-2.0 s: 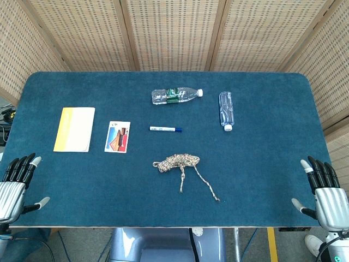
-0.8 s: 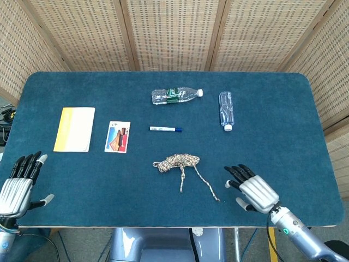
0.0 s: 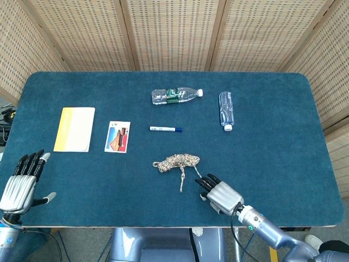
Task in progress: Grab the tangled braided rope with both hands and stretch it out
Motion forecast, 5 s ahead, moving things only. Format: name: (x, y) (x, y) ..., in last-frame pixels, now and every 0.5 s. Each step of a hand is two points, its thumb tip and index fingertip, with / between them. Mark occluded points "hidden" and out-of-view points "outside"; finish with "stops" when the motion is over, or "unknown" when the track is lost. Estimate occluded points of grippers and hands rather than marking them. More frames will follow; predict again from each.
left robot hand: (55, 193)/(50, 153) (56, 194)/(51, 154) (56, 194)/(51, 155) (57, 195)/(52, 155) (58, 196)/(53, 156) (59, 197)/(55, 157) (59, 197)/(56, 157) (59, 197)/(56, 157) (69, 192)/(69, 158) (93, 179)/(101, 158) (139, 174)/(150, 165)
right robot hand: (211, 203)/(203, 199) (213, 201)/(206, 196) (222, 196)/(215, 188) (223, 194)/(216, 181) (222, 191)/(217, 178) (220, 188)/(218, 178) (221, 186)/(219, 178) (221, 184)/(220, 179) (222, 182)/(221, 178) stops

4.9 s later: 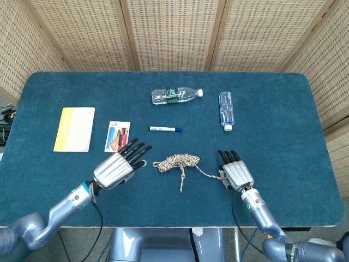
left robot hand: (134, 173)/(145, 164) (174, 177)/(180, 174) (179, 179)/(184, 177) (181, 184)/(185, 182) (182, 188)/(186, 185) (183, 187)/(189, 185) (184, 187)/(190, 185) (184, 186)/(189, 184) (185, 186)/(189, 184) (183, 185)/(188, 183) (176, 180)/(180, 177)

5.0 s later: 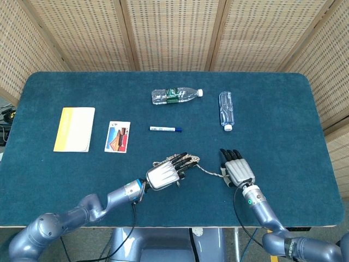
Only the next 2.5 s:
braided rope bundle: (181, 163) (177, 161) (177, 159) stops
left robot hand: (178, 181)/(183, 178) (143, 163)/(148, 160) (108, 152)/(111, 148) (101, 153)/(104, 144) (83, 164)/(85, 130) (52, 178)/(45, 142)
right robot hand: (225, 177)/(224, 174) (239, 168)/(238, 165) (262, 163)/(261, 159) (263, 165)/(262, 156) (262, 172)/(260, 138) (278, 185)/(275, 150)

